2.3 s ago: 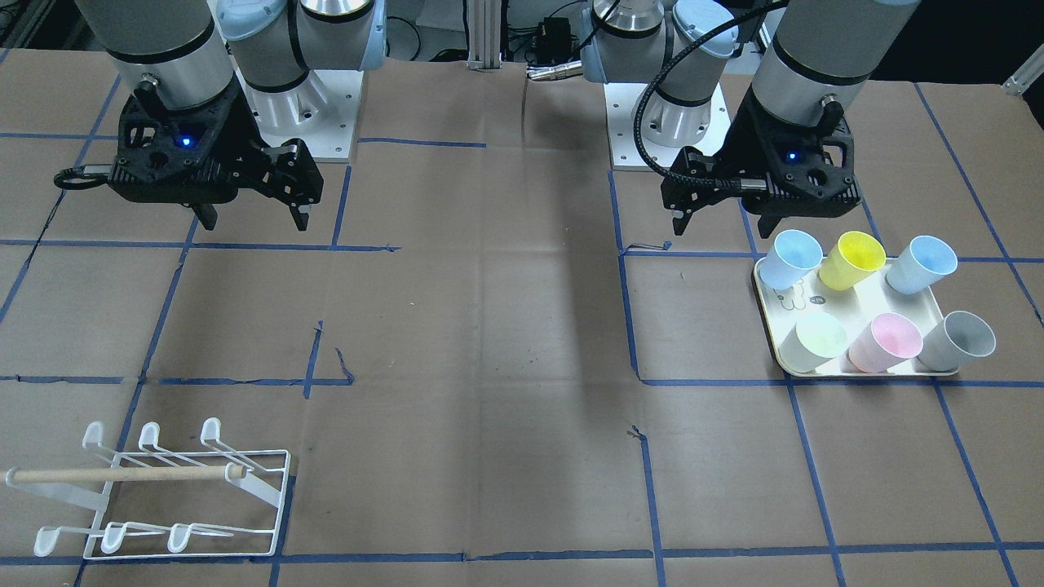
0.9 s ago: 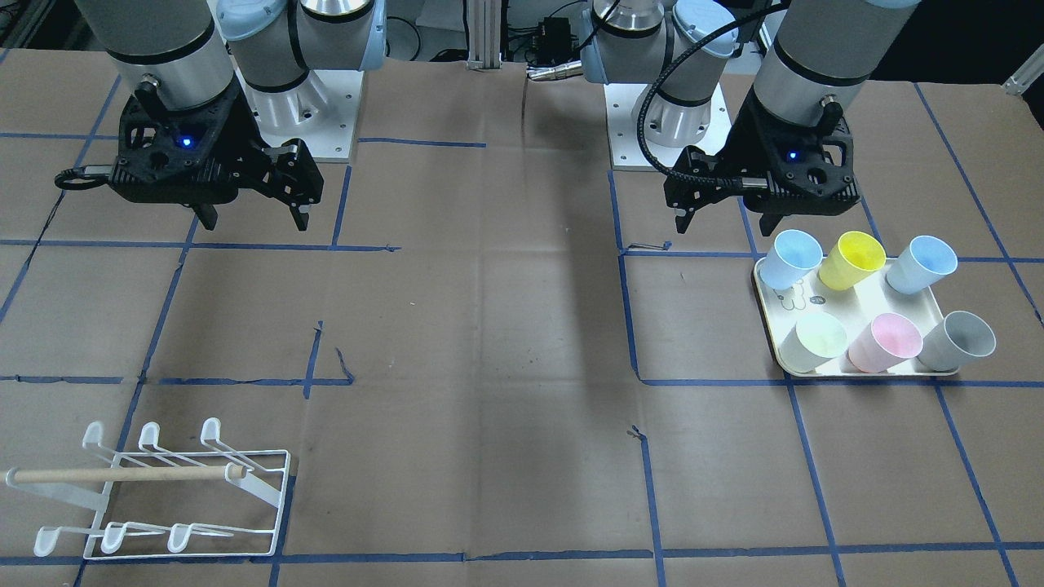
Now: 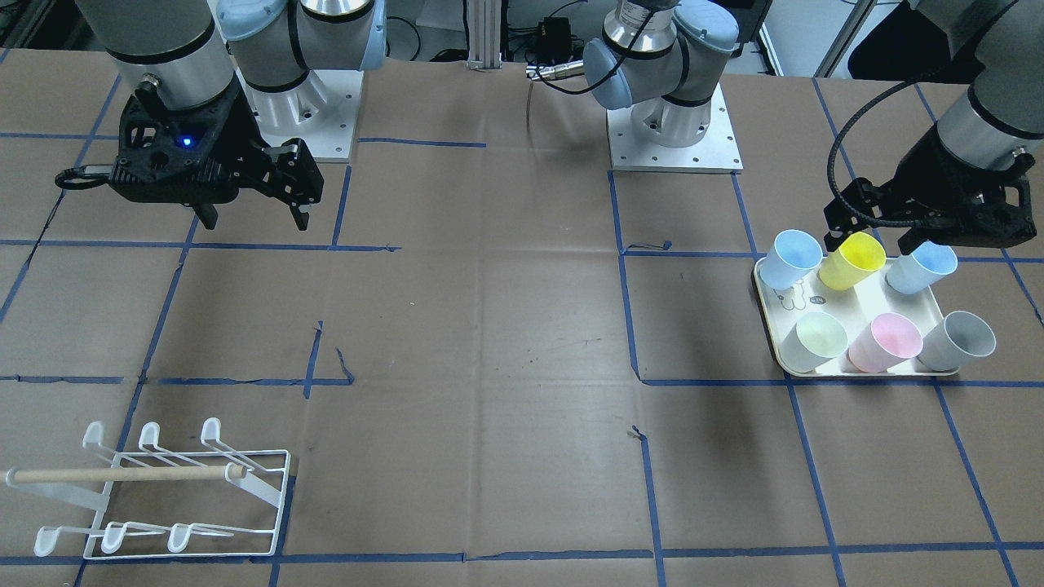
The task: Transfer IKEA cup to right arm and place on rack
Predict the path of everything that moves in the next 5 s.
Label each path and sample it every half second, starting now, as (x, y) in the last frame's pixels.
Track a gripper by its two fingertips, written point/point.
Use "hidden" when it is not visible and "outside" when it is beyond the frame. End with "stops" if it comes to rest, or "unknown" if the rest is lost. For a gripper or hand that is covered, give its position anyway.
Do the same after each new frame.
white cup: (812, 342) (812, 342) (812, 342) (812, 342) (812, 342) (827, 344) (851, 339) (884, 309) (853, 333) (749, 338) (641, 341)
robot's left gripper: (895, 250)/(828, 247) (861, 286)/(801, 285) (826, 313)/(771, 312) (825, 328)/(770, 327) (823, 331)/(774, 331) (808, 336)/(799, 336) (832, 325)/(830, 325) (868, 291)/(866, 291) (838, 308)/(837, 308) (782, 343)/(780, 342) (643, 302)/(641, 300)
robot's right gripper: (302, 224)/(220, 224) (302, 224)/(220, 224) (303, 224)/(221, 224) (303, 225)/(221, 224) (308, 227)/(228, 226) (309, 228)/(231, 227) (310, 229)/(231, 228) (329, 255)/(251, 257) (369, 272)/(311, 267) (393, 275)/(359, 272) (395, 259)/(383, 270)

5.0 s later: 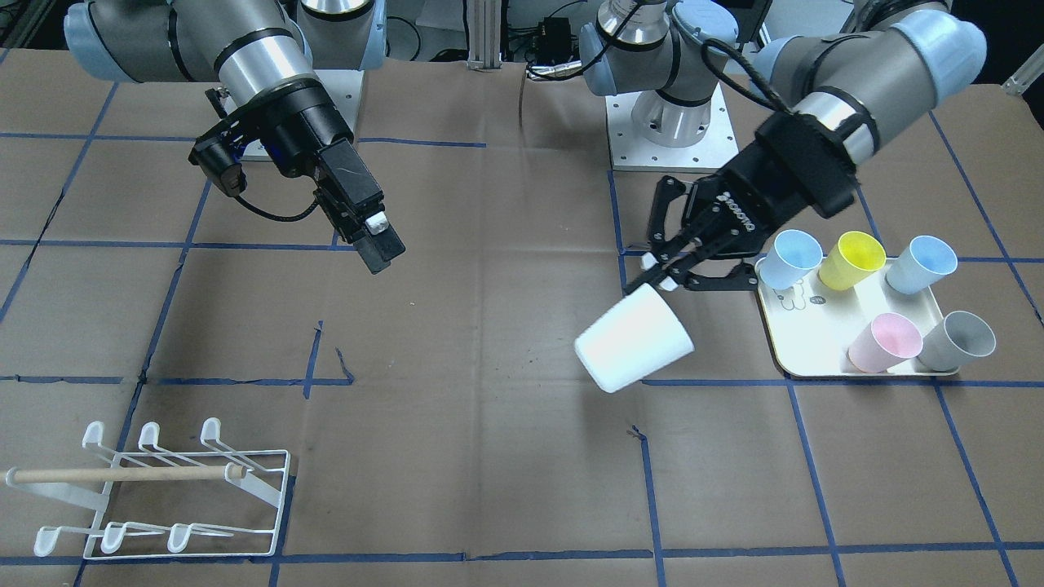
white cup: (633, 341) (583, 325) (534, 310) (517, 305) stops
robot's left gripper: (630, 298)/(628, 296) (555, 275)/(553, 273) (528, 269)/(527, 267) (513, 266)/(512, 265) (512, 266)/(511, 265) (513, 267)/(511, 265) (513, 266)/(512, 265) (513, 266)/(512, 264) (513, 266)/(512, 264) (515, 267)/(511, 261) (533, 285)/(504, 245)
robot's right gripper: (395, 257)/(384, 269) (388, 246)/(387, 262) (390, 246)/(402, 257) (437, 264)/(442, 268) (469, 284)/(468, 286) (486, 309)/(482, 308) (502, 327)/(496, 323) (510, 327)/(502, 323) (518, 329)/(510, 326) stops

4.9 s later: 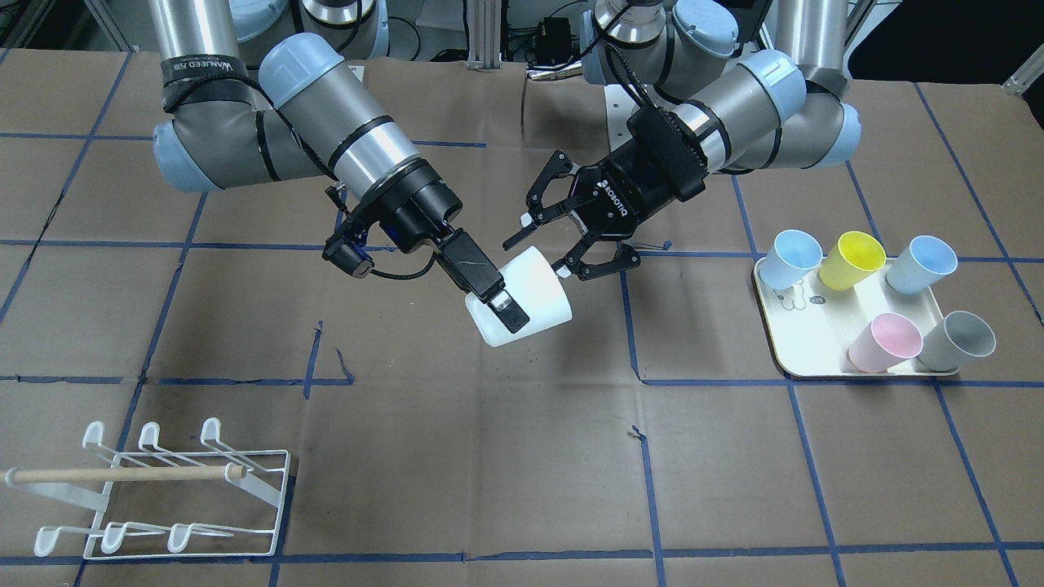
white cup: (519, 298) (476, 322) (432, 347) (323, 385) (184, 431) (106, 473) (122, 512) (137, 550) (156, 562) (176, 555) (187, 549)
robot's left gripper: (528, 282)/(504, 249) (585, 294)/(532, 227) (668, 292)/(604, 228) (728, 331)/(657, 289) (721, 346)/(646, 329) (728, 277)/(651, 276) (749, 233)/(669, 233) (784, 232)/(706, 230) (837, 218)/(768, 215) (845, 212)/(784, 207) (826, 210)/(769, 206)
robot's right gripper: (521, 325)/(513, 322) (519, 327)/(511, 325) (458, 365)/(449, 365) (357, 402)/(323, 414) (227, 440)/(166, 455) (109, 509)/(36, 514) (95, 571)/(20, 572) outside outside (202, 567)/(140, 568) (212, 558)/(126, 559)

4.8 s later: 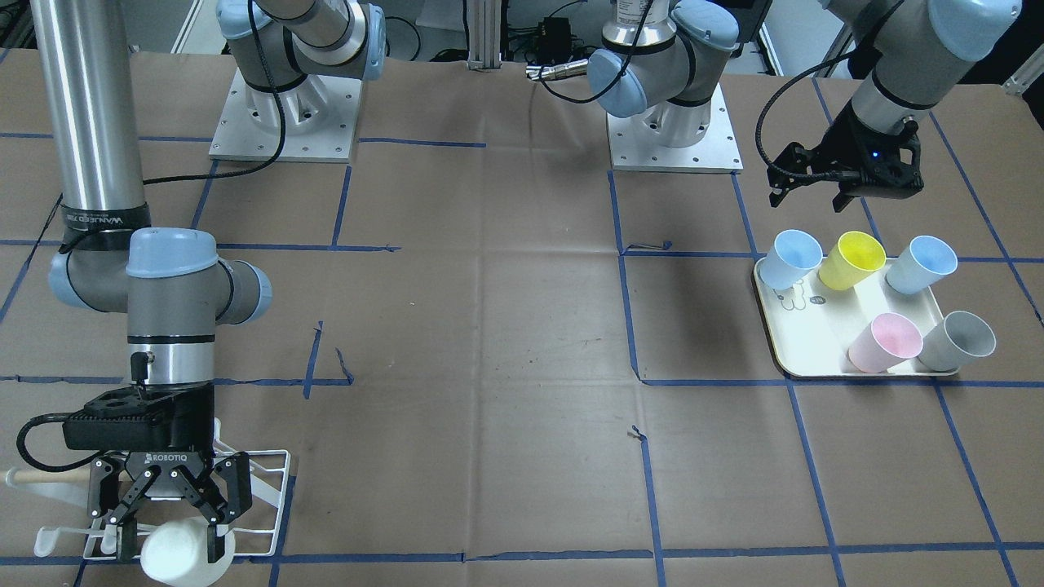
light blue cup: (791, 259) (791, 259) (791, 259) (791, 260) (793, 262) (812, 265) (857, 267) (899, 273) (907, 322) (906, 367) (798, 376)
robot's left gripper: (832, 209)/(774, 204) (820, 218)/(765, 213) (809, 238)/(757, 235) (805, 254)/(754, 251) (803, 253)/(759, 250) (786, 250)/(782, 250) (813, 261)/(811, 261) (885, 250)/(883, 249) (917, 284)/(915, 283) (887, 337)/(885, 336) (782, 336)/(780, 334)
robot's right gripper: (208, 562)/(135, 562) (198, 560)/(107, 561) (137, 581)/(23, 585) (171, 576)/outside (291, 496)/(218, 512) (380, 361)/(350, 374) (418, 312)/(400, 323) (423, 297)/(412, 313) stops

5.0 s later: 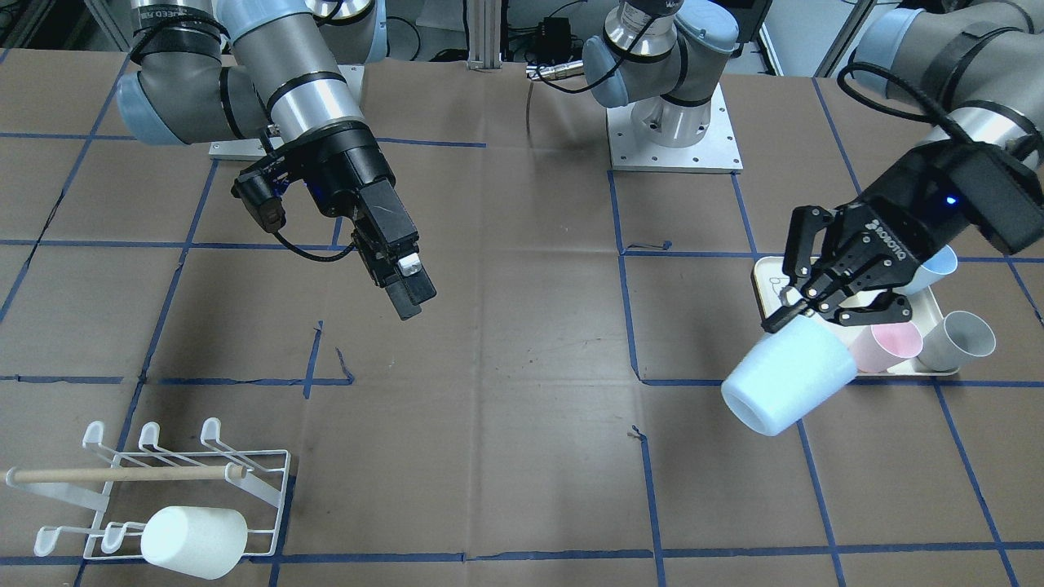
light blue cup: (789, 377) (703, 366) (632, 358) (605, 354) (578, 350) (568, 348) stops
robot's left gripper: (772, 335)/(770, 333) (669, 322)/(667, 320) (620, 323)/(619, 321) (586, 316)/(584, 314) (564, 313)/(562, 311) (561, 312)/(560, 310) stops
robot's right gripper: (424, 300)/(413, 314) (422, 298)/(419, 309) (422, 301)/(422, 309) (419, 306)/(420, 313) (428, 302)/(428, 309) (479, 291)/(472, 298) (530, 309)/(518, 314) (546, 333)/(532, 334) (553, 356)/(538, 354) (561, 362)/(544, 358) (571, 363)/(556, 360)

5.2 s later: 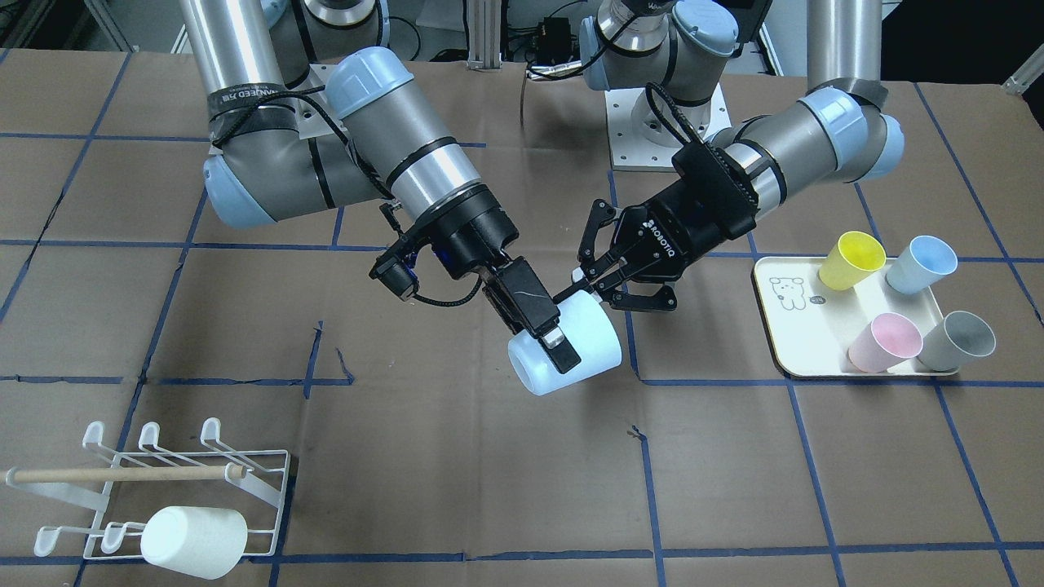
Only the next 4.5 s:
light blue cup: (564, 344) (565, 342) (552, 349) (501, 380) (425, 410) (281, 452) (134, 495) (38, 525) (28, 532) (17, 540)
robot's left gripper: (557, 308)/(555, 306) (565, 320)/(550, 297) (619, 339)/(566, 267) (703, 346)/(639, 277) (761, 397)/(681, 337) (788, 438)/(696, 410) (767, 357)/(684, 348) (767, 259)/(689, 256) (768, 235)/(688, 233) (761, 227)/(683, 227)
robot's right gripper: (571, 362)/(557, 360) (572, 362)/(558, 359) (571, 362)/(557, 360) (516, 398)/(507, 393) (437, 426)/(416, 432) (329, 460)/(281, 477) (125, 507)/(50, 527) (41, 555)/outside (6, 570)/outside (31, 557)/outside

